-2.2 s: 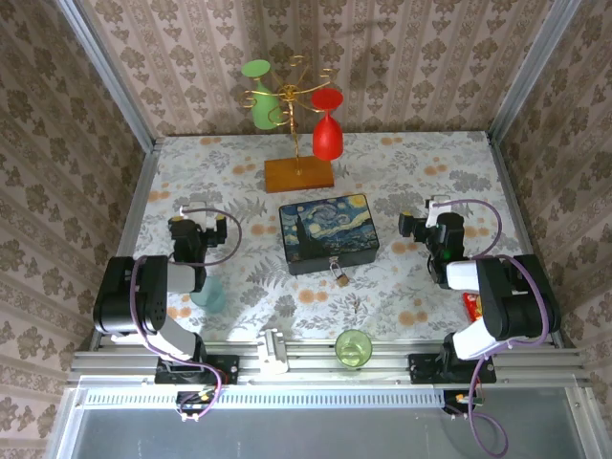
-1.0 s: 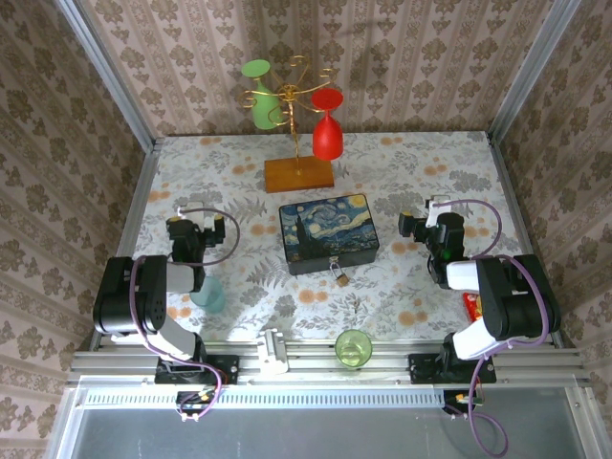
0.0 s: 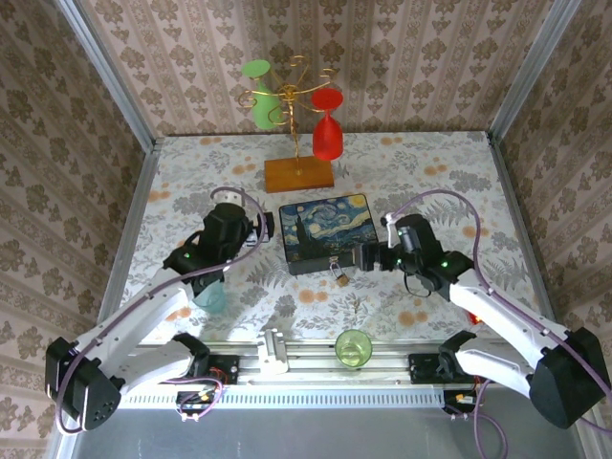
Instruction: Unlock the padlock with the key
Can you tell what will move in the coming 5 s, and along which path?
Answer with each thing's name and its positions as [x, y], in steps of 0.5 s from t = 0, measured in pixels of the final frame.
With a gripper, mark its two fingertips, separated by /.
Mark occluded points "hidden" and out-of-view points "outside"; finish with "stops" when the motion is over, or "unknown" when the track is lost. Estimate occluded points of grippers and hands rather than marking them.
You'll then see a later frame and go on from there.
small silver key: [356, 305] [356, 305] hidden hidden hidden hidden [331, 246] [328, 248] [327, 254] [327, 265] [326, 276]
robot's left gripper: [227, 217]/[264, 215] [260, 240]/[293, 240] [268, 241]/[300, 239] [267, 244]/[299, 241] [259, 248]/[290, 244] [286, 230]/[313, 235] [316, 228]/[326, 233] [325, 232]/[329, 236] [333, 237]/[334, 238] [328, 238]/[330, 241] [320, 246]/[321, 246]
robot's right gripper: [358, 251]/[388, 246] [353, 295]/[370, 290] [350, 310]/[363, 305] [353, 308]/[362, 304] [355, 303]/[356, 303] [345, 262]/[346, 262] [333, 247]/[333, 247] [331, 249]/[331, 249] [332, 252]/[332, 251] [328, 251]/[328, 251] [326, 254]/[326, 254]

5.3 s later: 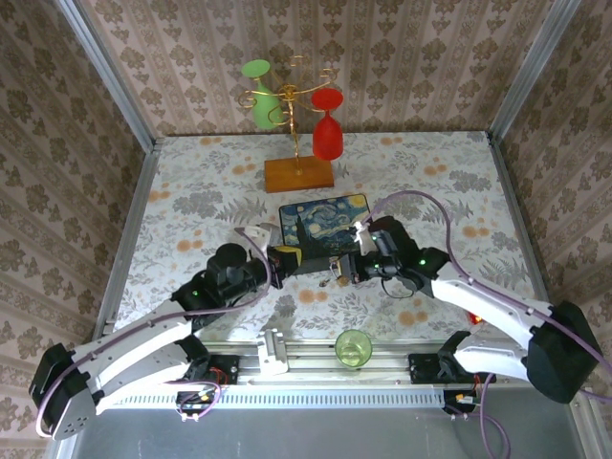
robot's left gripper: [298, 251]/[300, 252] [278, 268]/[283, 268] [275, 267]/[280, 268] [274, 267]/[280, 268] [273, 267]/[278, 268] [260, 267]/[267, 267] [203, 243]/[212, 240] [197, 246]/[204, 242] [202, 246]/[208, 242] stops
robot's right gripper: [339, 266]/[341, 265] [316, 289]/[329, 286] [318, 285]/[330, 282] [320, 286]/[329, 284] [322, 282]/[323, 281] [314, 285]/[319, 283] [251, 284]/[259, 275] [238, 302]/[244, 293] [238, 300]/[243, 292] [234, 297]/[234, 297] [252, 291]/[252, 291]

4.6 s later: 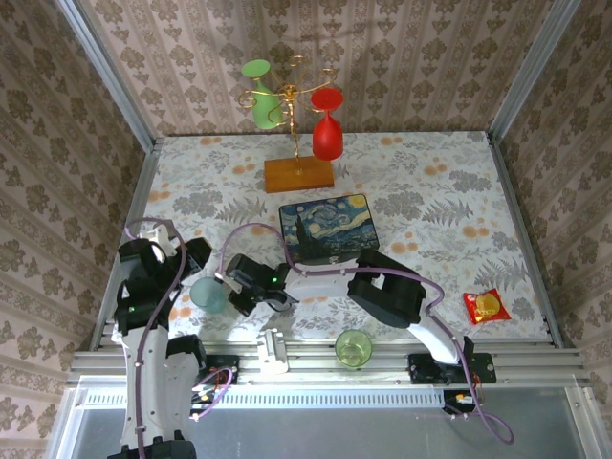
robot's left gripper: [202, 245]/[208, 241] [209, 244]/[214, 242] [234, 247]/[239, 246] [252, 251]/[258, 250] [261, 250]/[267, 250] [263, 250]/[269, 250] [263, 251]/[269, 250] [270, 250]/[276, 250] [301, 245]/[311, 240] [319, 249]/[327, 243] [322, 249]/[329, 243]
robot's right gripper: [235, 297]/[235, 297] [257, 293]/[257, 292] [283, 303]/[283, 302] [294, 306]/[302, 298] [293, 294]/[303, 285] [295, 307]/[304, 297] [300, 304]/[302, 302] [315, 292]/[316, 291] [330, 272]/[331, 271] stops

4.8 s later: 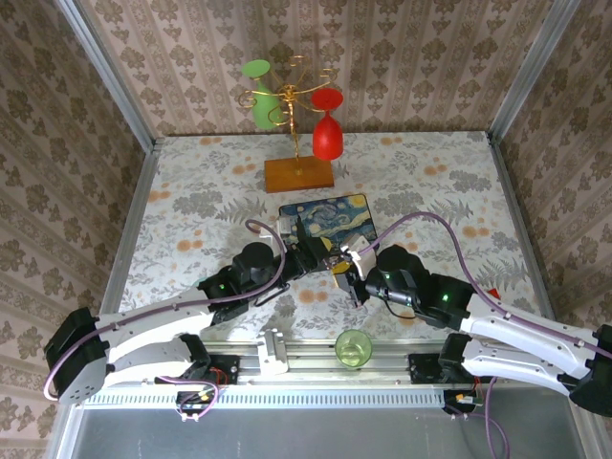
robot's left gripper: [323, 248]/[329, 243] [325, 250]/[330, 246] [322, 254]/[328, 250] [326, 255]/[326, 254] [325, 241]/[325, 241] [329, 236]/[329, 237] [329, 236]/[330, 236] [322, 230]/[330, 242] [305, 238]/[321, 232] [312, 247]/[320, 240] [313, 248]/[316, 244]
robot's right gripper: [333, 271]/[333, 270] [331, 273]/[331, 272] [330, 271]/[330, 270] [326, 275]/[332, 269] [335, 265]/[341, 253] [332, 258]/[334, 250] [325, 256]/[326, 252] [332, 251]/[333, 250] [336, 248]/[337, 248] [324, 256]/[325, 255] [318, 253]/[319, 252]

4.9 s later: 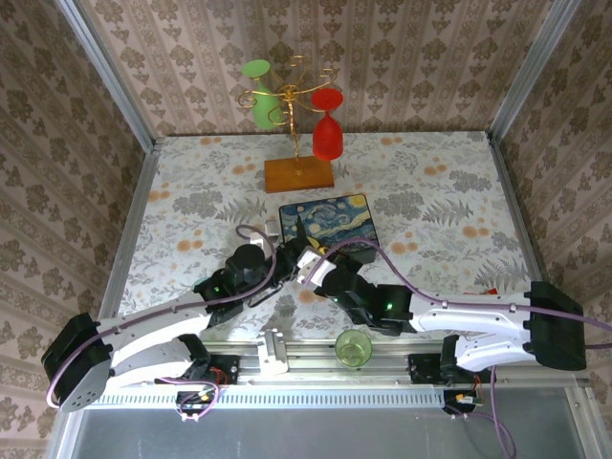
small silver key: hidden hidden [315, 254] [323, 249] [324, 247] [324, 245] [327, 246] [347, 246] [382, 259] [387, 267] [386, 270]
robot's left gripper: [313, 248]/[317, 243] [312, 243]/[312, 243] [310, 245]/[310, 245] [319, 238]/[320, 238] [323, 232]/[323, 232] [325, 232]/[325, 233] [323, 230]/[327, 233] [311, 229]/[332, 229] [323, 266]/[354, 268] [328, 278]/[352, 277] [335, 273]/[351, 271]
robot's right gripper: [319, 252]/[320, 252] [317, 250]/[317, 249] [332, 247]/[353, 227] [327, 245]/[334, 239] [326, 243]/[327, 240] [326, 242]/[326, 240] [328, 243]/[328, 243] [348, 248]/[348, 248] [391, 260]/[392, 260] [392, 267]/[392, 267] [392, 270]/[392, 270]

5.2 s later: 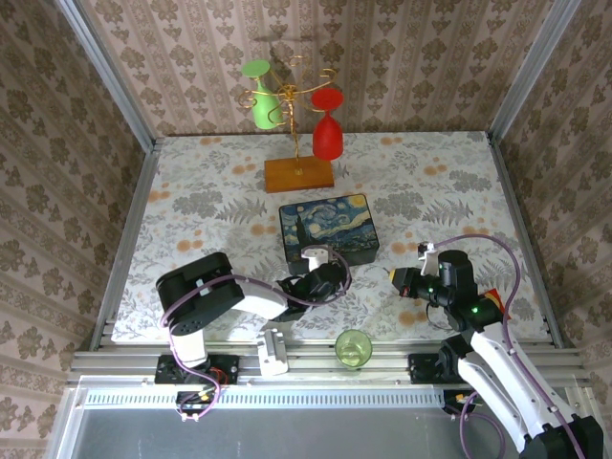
small silver key: [385, 271] [384, 272] [376, 276] [362, 281] [359, 274] [361, 266] [361, 262] [361, 257] stops
Starry Night tin box: [329, 233] [329, 233] [328, 232] [327, 225] [328, 217] [329, 214] [330, 211] [330, 207] [330, 206] [329, 208] [330, 211]
robot's left gripper: [336, 272]/[346, 271] [337, 274]/[345, 273] [340, 273]/[342, 273] [343, 262]/[344, 262] [348, 255]/[350, 254] [349, 252]/[351, 251] [349, 250]/[350, 249] [350, 248]/[351, 247] [350, 244]/[351, 243] [353, 246]/[354, 245] [350, 249]/[352, 248]
robot's right gripper: [391, 273]/[392, 273] [390, 274]/[390, 274] [385, 278]/[385, 278] [367, 281]/[367, 281] [364, 272]/[364, 272] [366, 268]/[366, 268] [366, 261]/[366, 262] [364, 259]/[364, 260] [364, 253]/[364, 253] [363, 254]/[363, 254] [360, 257]/[361, 258]

